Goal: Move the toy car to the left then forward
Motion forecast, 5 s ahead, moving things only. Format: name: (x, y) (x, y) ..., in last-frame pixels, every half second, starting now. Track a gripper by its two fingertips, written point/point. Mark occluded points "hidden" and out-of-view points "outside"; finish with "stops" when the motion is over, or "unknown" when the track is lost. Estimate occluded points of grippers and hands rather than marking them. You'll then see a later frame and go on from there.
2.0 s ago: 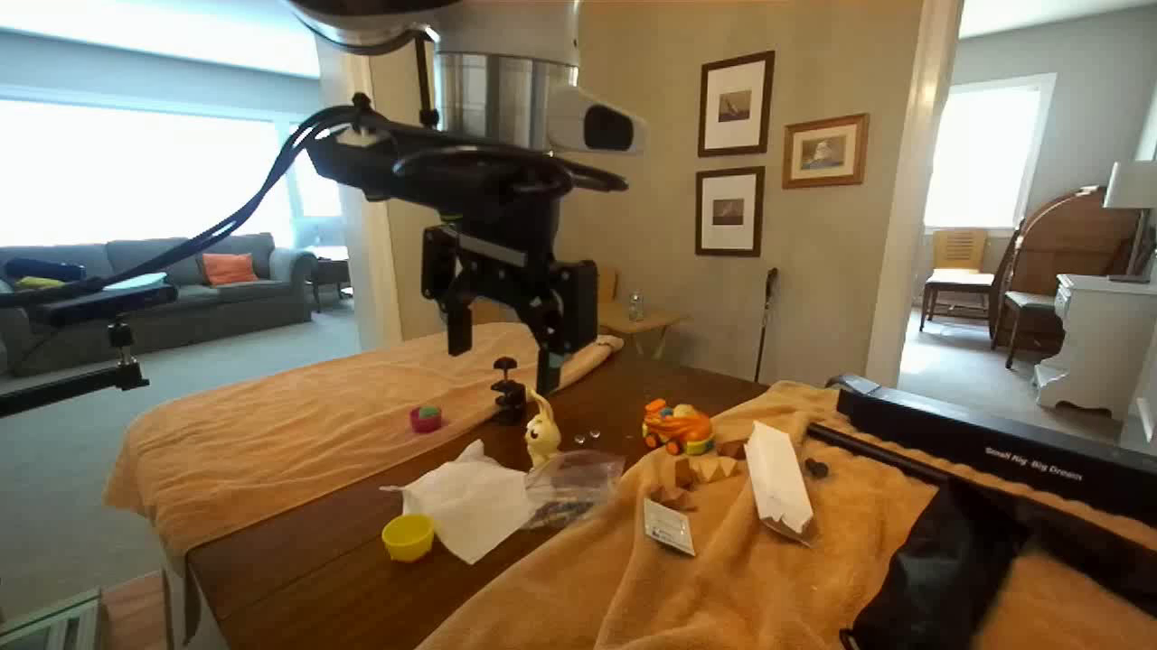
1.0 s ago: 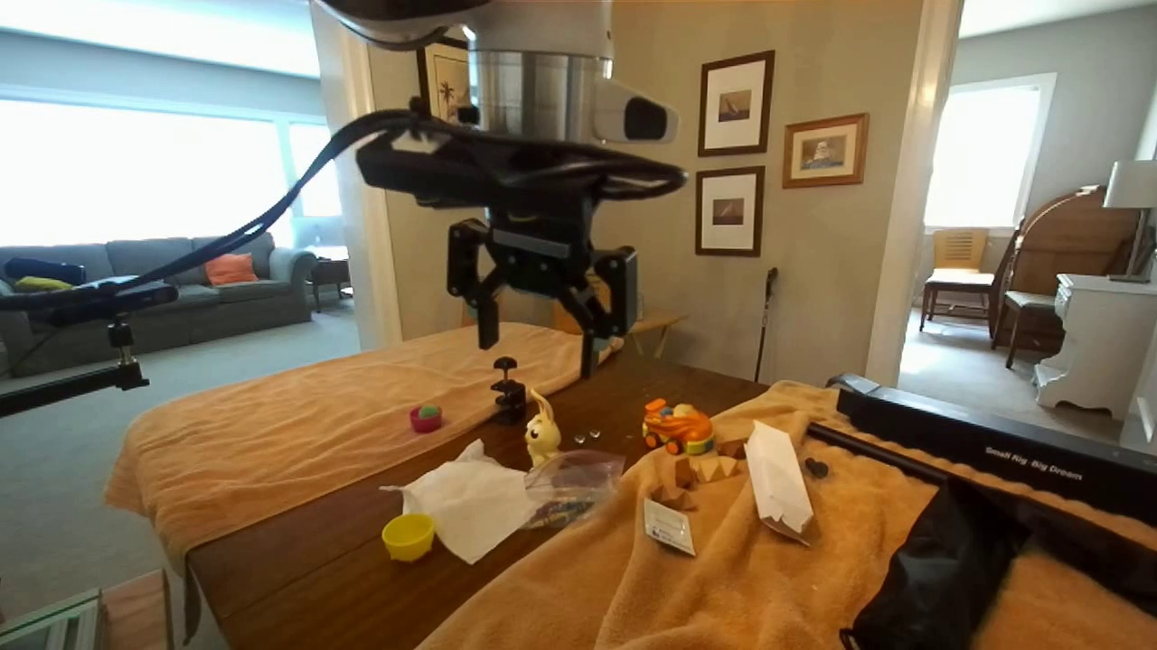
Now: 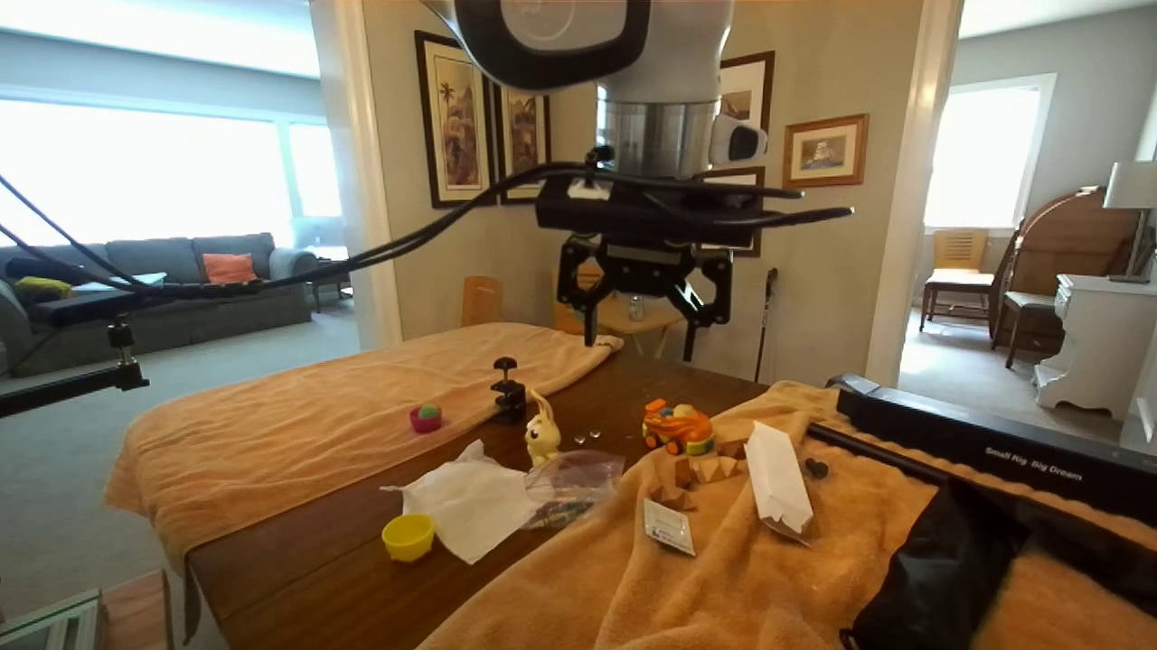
gripper: (686, 360)/(596, 346) (700, 353)/(622, 350) (681, 363)/(623, 367) (688, 356)/(640, 366) (692, 354)/(644, 364) (690, 365)/(651, 380) (683, 380)/(653, 398) (690, 389)/(664, 411) (690, 396)/(667, 419) (693, 402)/(671, 426) (692, 407)/(670, 430)

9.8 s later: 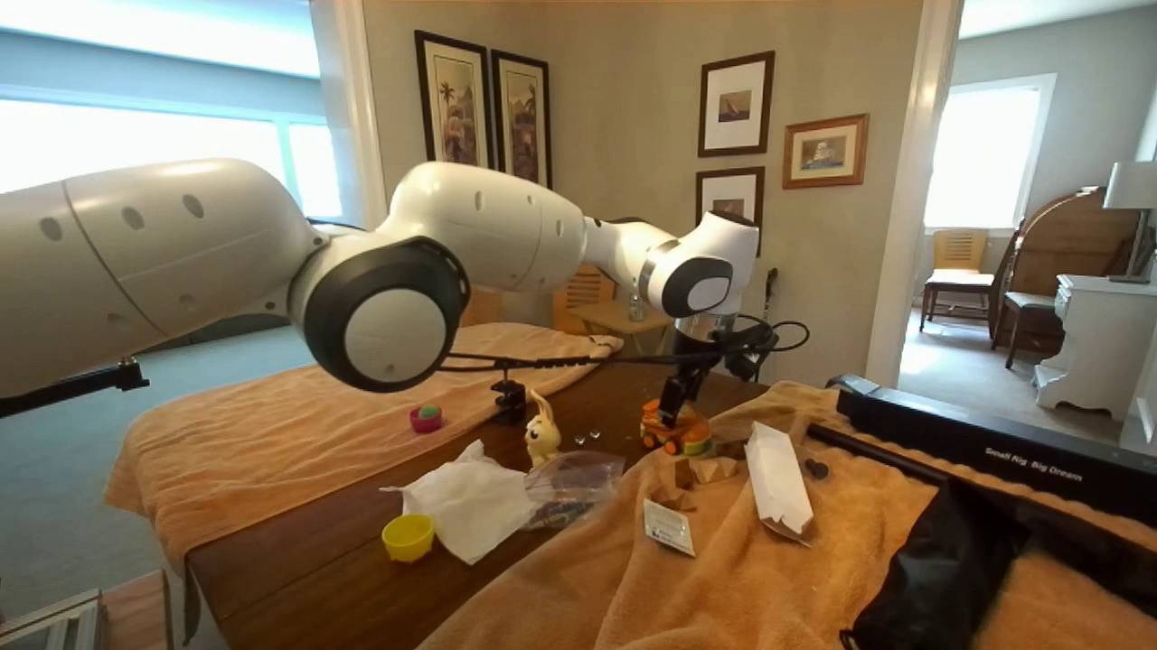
orange toy car: (674, 430) (674, 425) (674, 420) (674, 413) (667, 382) (662, 357) (667, 358) (663, 384) (662, 404) stops
gripper: (689, 403)/(668, 427) (688, 410)/(667, 434) (686, 417)/(667, 438) (687, 399)/(663, 419) (675, 369)/(643, 383) (681, 348)/(644, 357) (686, 353)/(647, 360) (683, 380)/(643, 385) (681, 398)/(642, 403) (671, 386)/(628, 394) (658, 366)/(616, 373)

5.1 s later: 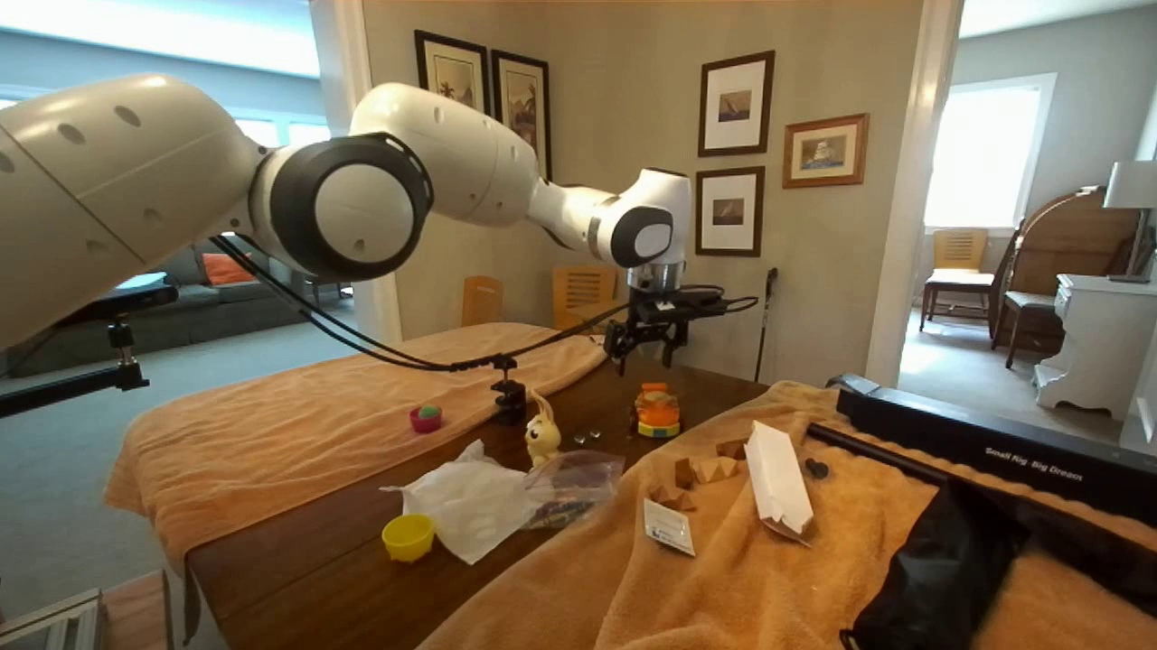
gripper: (664, 369)/(621, 375) (678, 385)/(635, 393) (676, 382)/(634, 394) (677, 389)/(634, 399) (678, 394)/(633, 402) (677, 395)/(633, 402) (675, 396)/(633, 402) (676, 397)/(640, 403) stops

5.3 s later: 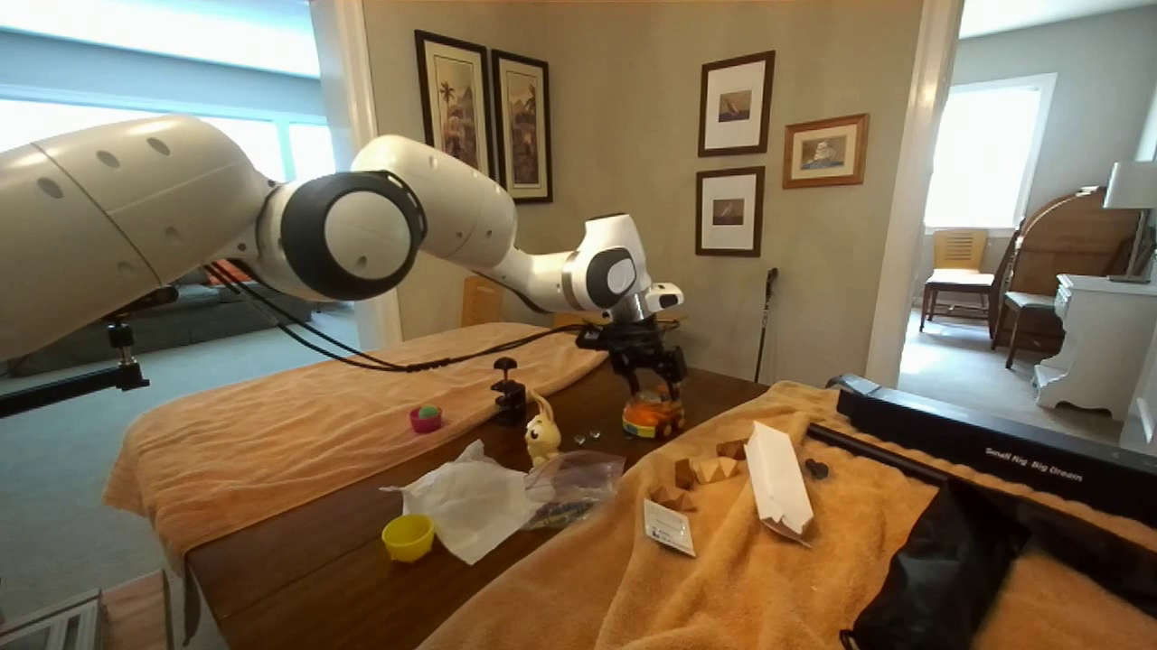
gripper: (673, 398)/(638, 393) (678, 386)/(641, 381) (683, 398)/(646, 390) (676, 402)/(639, 391) (674, 408)/(637, 397) (673, 413)/(636, 402) (671, 416)/(640, 406) stops

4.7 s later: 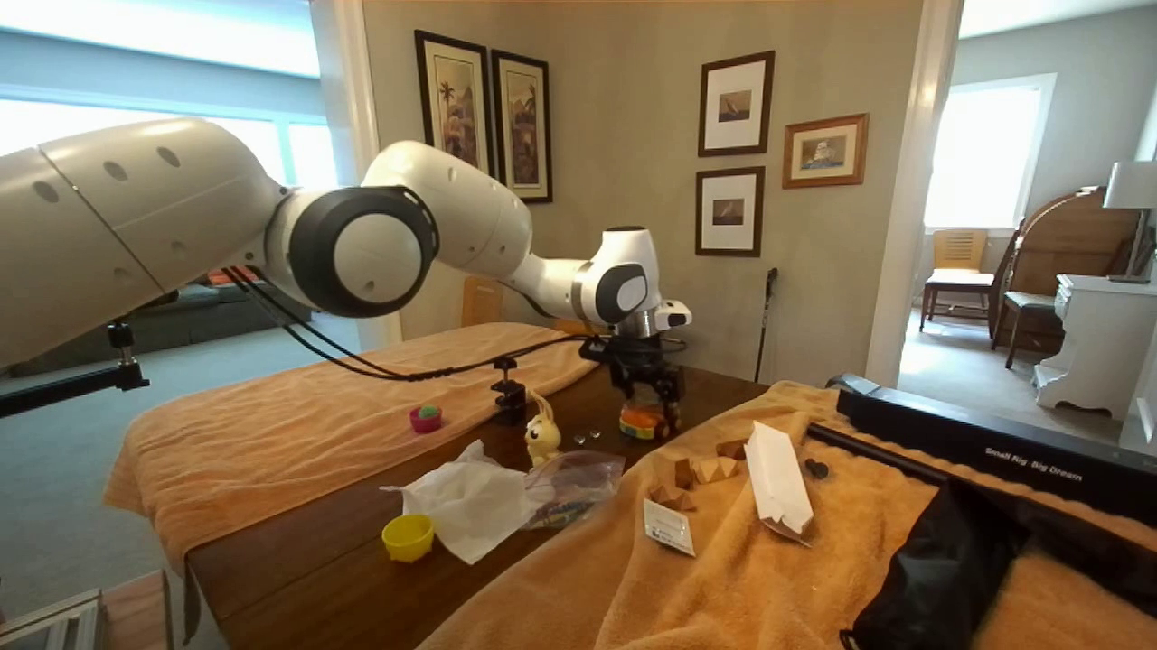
orange toy car: (649, 417) (640, 422) (630, 427) (618, 432) (610, 433) stops
gripper: (667, 417)/(634, 408) (660, 421)/(627, 412) (649, 426)/(617, 417) (637, 431)/(605, 421) (626, 435)/(593, 425) (627, 435)/(594, 426) (625, 438)/(589, 427) (624, 441)/(585, 429) (628, 425)/(588, 417) (629, 366)/(589, 360) (615, 334)/(577, 325)

